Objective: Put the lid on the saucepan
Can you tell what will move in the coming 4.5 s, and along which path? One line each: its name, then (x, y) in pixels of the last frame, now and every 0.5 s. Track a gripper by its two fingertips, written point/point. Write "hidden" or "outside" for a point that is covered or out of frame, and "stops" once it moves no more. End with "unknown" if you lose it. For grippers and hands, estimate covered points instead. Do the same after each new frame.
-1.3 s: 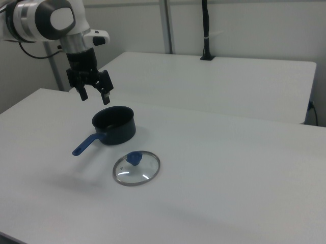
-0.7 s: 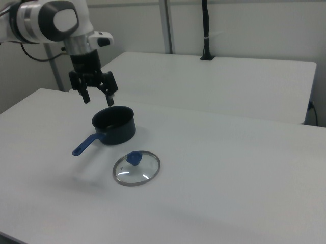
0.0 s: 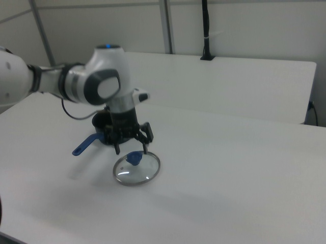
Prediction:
glass lid with blue knob: (137, 168) (137, 168) (132, 149) (128, 130) (124, 115) (120, 115) (116, 115) (113, 115) stops
black robot gripper: (118, 154)/(146, 153) (122, 163)/(148, 161) (119, 144)/(141, 142) (117, 123)/(135, 122) (114, 108)/(128, 107) (110, 108)/(124, 107) (106, 109)/(119, 108) (101, 109)/(115, 108) (95, 104)/(112, 104) (89, 99)/(109, 101)

